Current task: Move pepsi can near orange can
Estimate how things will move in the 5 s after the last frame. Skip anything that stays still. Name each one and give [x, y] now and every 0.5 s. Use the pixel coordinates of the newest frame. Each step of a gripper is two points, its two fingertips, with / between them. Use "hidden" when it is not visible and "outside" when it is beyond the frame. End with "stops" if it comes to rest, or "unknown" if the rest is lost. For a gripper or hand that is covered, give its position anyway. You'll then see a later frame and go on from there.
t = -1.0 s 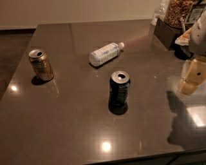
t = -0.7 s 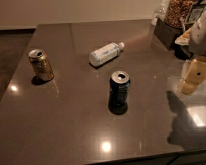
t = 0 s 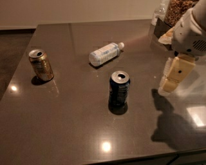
dark blue Pepsi can: [119, 89] [119, 89] [119, 89] [119, 89] [119, 89] [119, 89] [117, 87] [107, 78] [90, 71] [77, 69] [71, 68]
robot gripper: [163, 93]/[160, 41] [145, 96]/[143, 45] [136, 100]/[133, 52] [130, 102]/[127, 58] [123, 104]/[121, 62] [118, 102]/[115, 68] [114, 93]/[111, 74] [103, 83]/[101, 65] [85, 75]/[85, 57] [71, 72]/[72, 55] [64, 71]/[65, 54]

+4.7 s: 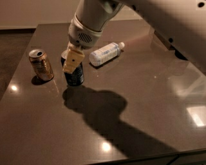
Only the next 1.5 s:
dark blue Pepsi can: [73, 68] [70, 68] [67, 68] [65, 68]
robot gripper: [67, 71]/[67, 54] [63, 71]/[64, 54] [60, 70]/[61, 54] [58, 70]/[59, 54]

